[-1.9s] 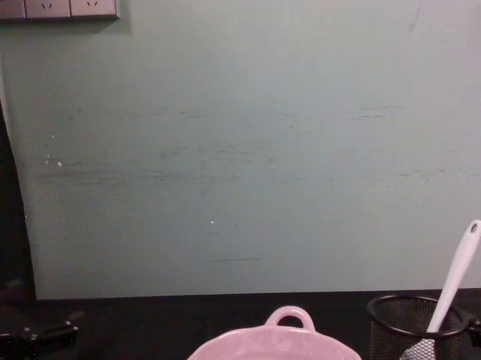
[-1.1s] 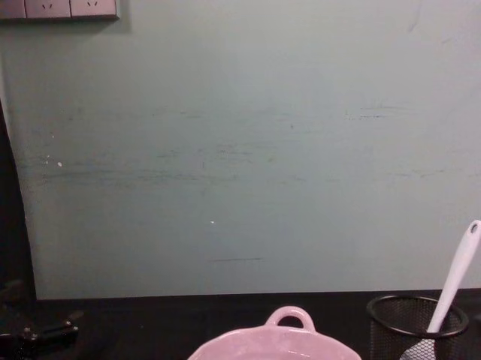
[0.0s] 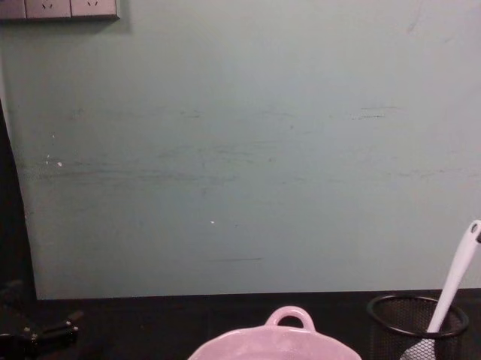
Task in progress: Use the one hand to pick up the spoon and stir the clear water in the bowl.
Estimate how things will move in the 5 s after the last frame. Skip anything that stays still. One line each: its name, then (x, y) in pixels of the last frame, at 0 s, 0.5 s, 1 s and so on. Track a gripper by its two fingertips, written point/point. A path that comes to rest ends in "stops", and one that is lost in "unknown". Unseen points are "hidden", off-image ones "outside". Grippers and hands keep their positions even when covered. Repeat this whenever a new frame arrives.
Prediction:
white spatula spoon: (439, 313) (439, 313) (439, 313) (437, 310) (439, 279) (430, 219) (420, 185) (419, 184) (363, 185) (267, 252) (268, 269)
robot's right gripper: outside (449, 228)/(479, 265) (450, 228)/(474, 253) (463, 233)/(473, 241) (465, 207)/(470, 209) (440, 122)/(446, 122) (420, 94)/(425, 94) (421, 95)/(427, 95) (364, 95)/(369, 95) (258, 163)/(264, 162) (240, 220)/(246, 218)

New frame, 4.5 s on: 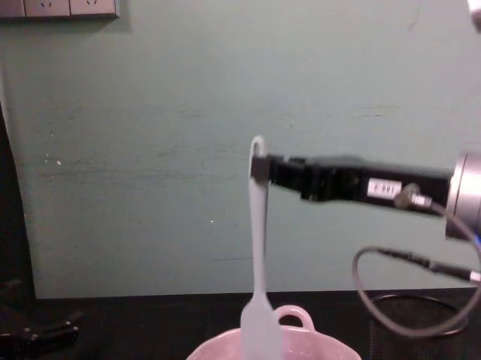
white spatula spoon: (260, 256) (269, 270) (278, 283) (286, 296) (265, 314) (229, 307) (239, 305) (269, 307) (281, 311) (240, 315) (256, 299)
robot's right gripper: (256, 171)/(261, 170) (239, 220)/(245, 218) (244, 214)/(250, 212) (284, 212)/(290, 210) (268, 224)/(274, 222) (229, 216)/(236, 215) (239, 217)/(245, 216) (291, 211)/(297, 210) (279, 223)/(285, 221) (226, 222)/(232, 221) (234, 214)/(239, 213)

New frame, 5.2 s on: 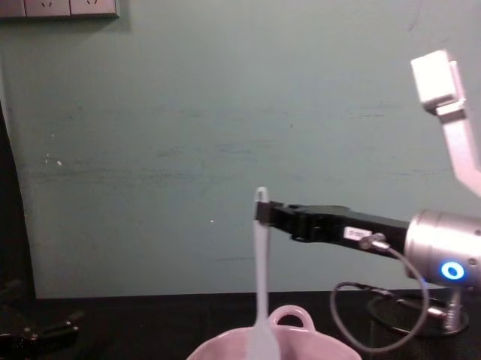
white spatula spoon: (262, 292) (304, 291) (265, 313) (230, 312) (259, 297) (281, 297) (246, 317) (219, 310) (254, 294) (281, 295) (243, 318)
robot's right gripper: (262, 209)/(267, 208) (304, 210)/(309, 209) (260, 222)/(265, 221) (212, 222)/(218, 220) (259, 213)/(264, 211) (296, 212)/(302, 210) (239, 222)/(245, 220) (200, 220)/(207, 218) (248, 209)/(254, 208) (291, 211)/(296, 209) (235, 229)/(241, 227)

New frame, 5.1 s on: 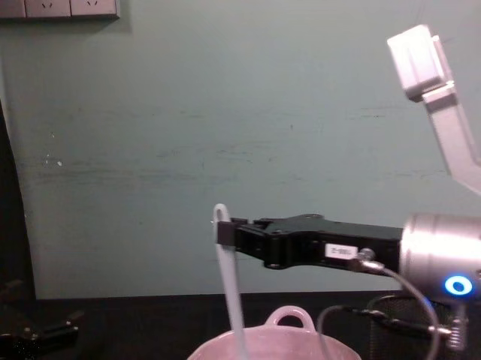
white spatula spoon: (236, 322) (215, 298) (264, 292) (296, 289) (262, 291) (228, 294) (274, 290) (278, 301) (250, 295) (319, 239) (388, 183)
robot's right gripper: (222, 231)/(228, 228) (206, 210)/(212, 208) (272, 207)/(278, 206) (294, 207)/(299, 205) (236, 216)/(243, 214) (220, 207)/(226, 206) (280, 203)/(285, 202) (268, 217)/(274, 215) (231, 211)/(237, 209) (287, 124)/(293, 123) (397, 78)/(403, 78)

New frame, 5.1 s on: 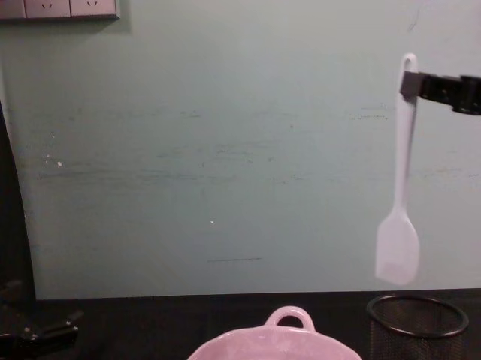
white spatula spoon: (401, 172) (426, 240) (431, 281) (432, 297) (433, 307) (434, 316) stops
robot's right gripper: (410, 85)/(415, 85) (433, 150)/(439, 150) (453, 205)/(458, 207) (464, 216)/(469, 219) (456, 228)/(462, 232) (463, 235)/outside (479, 266)/outside outside (466, 315)/outside stops

